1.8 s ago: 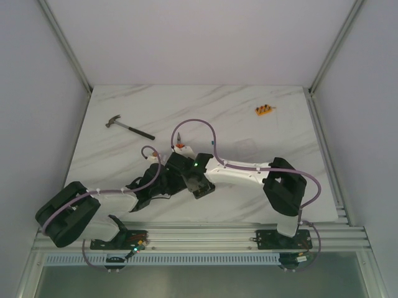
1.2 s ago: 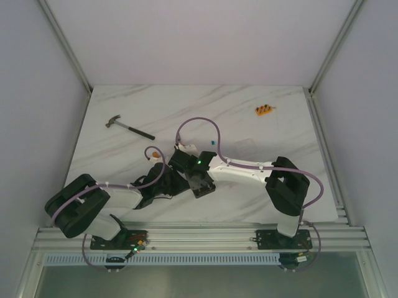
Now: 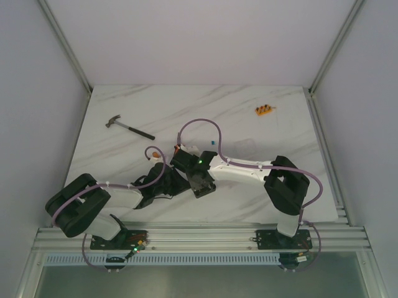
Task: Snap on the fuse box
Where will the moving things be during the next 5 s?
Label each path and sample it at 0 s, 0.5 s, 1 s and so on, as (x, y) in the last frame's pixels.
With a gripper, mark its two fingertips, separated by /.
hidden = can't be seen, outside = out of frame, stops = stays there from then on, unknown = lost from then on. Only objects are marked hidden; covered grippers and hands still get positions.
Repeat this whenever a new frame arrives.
robot's left gripper: (190, 186)/(192, 185) (190, 186)/(192, 185) (190, 186)/(192, 185) (191, 186)/(192, 185) (191, 186)/(192, 185) (189, 186)/(191, 185) (184, 183)/(190, 179) (171, 174)/(182, 168) (171, 176)/(183, 170) stops
robot's right gripper: (199, 187)/(199, 187) (199, 188)/(199, 188) (199, 188)/(199, 188) (200, 190)/(200, 190) (199, 189)/(200, 189) (197, 188)/(199, 186) (204, 158)/(212, 154) (205, 142)/(213, 138) (206, 144)/(213, 140) (210, 146)/(215, 143) (211, 146)/(215, 143)

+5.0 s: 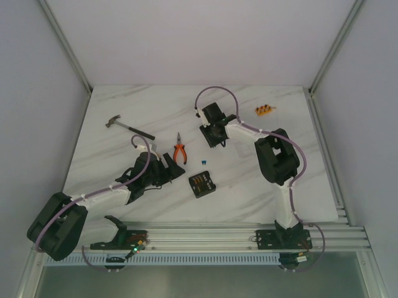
small blue fuse: hidden hidden hidden hidden hidden hidden (190, 151) (197, 163) hidden hidden hidden
robot's left gripper: (172, 177)/(184, 170) (172, 177)/(184, 171) (176, 170)/(186, 165) (188, 158)/(196, 157) (191, 153)/(196, 152) (194, 153)/(194, 153) (190, 154)/(190, 154) (198, 166)/(198, 166) (200, 170)/(200, 170) stops
robot's right gripper: (211, 145)/(215, 143) (211, 145)/(214, 143) (211, 145)/(215, 143) (198, 144)/(202, 143) (193, 148)/(197, 147) (192, 149)/(197, 148) (199, 145)/(206, 141) (199, 161)/(203, 153) (199, 167)/(201, 161) (199, 168)/(199, 165) (198, 169)/(198, 168)

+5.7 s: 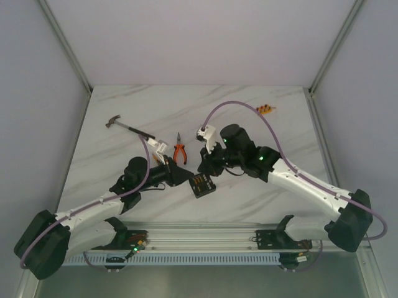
robot's left gripper: (191, 172)/(194, 173) (187, 181)/(189, 180) (187, 188)/(190, 187) stops
robot's right gripper: (198, 169)/(199, 168) (201, 179)/(202, 179) (202, 185)/(203, 184) stops

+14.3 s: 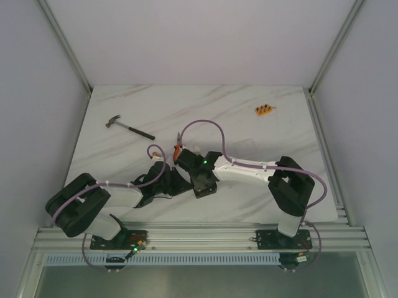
robot's left gripper: (191, 187)/(192, 186) (183, 188)/(185, 187) (179, 187)/(188, 182) (176, 186)/(188, 178) (176, 185)/(189, 177) (174, 184)/(187, 177) (180, 167)/(188, 165) (189, 157)/(193, 156) (191, 155)/(193, 154) stops
robot's right gripper: (202, 187)/(202, 187) (213, 172)/(218, 170) (201, 159)/(213, 155) (200, 161)/(210, 158) (201, 161)/(206, 160) (202, 160)/(206, 159) (196, 148)/(200, 148) (193, 150)/(197, 150) (191, 151)/(195, 151) (193, 156)/(200, 156) (203, 151)/(210, 147)

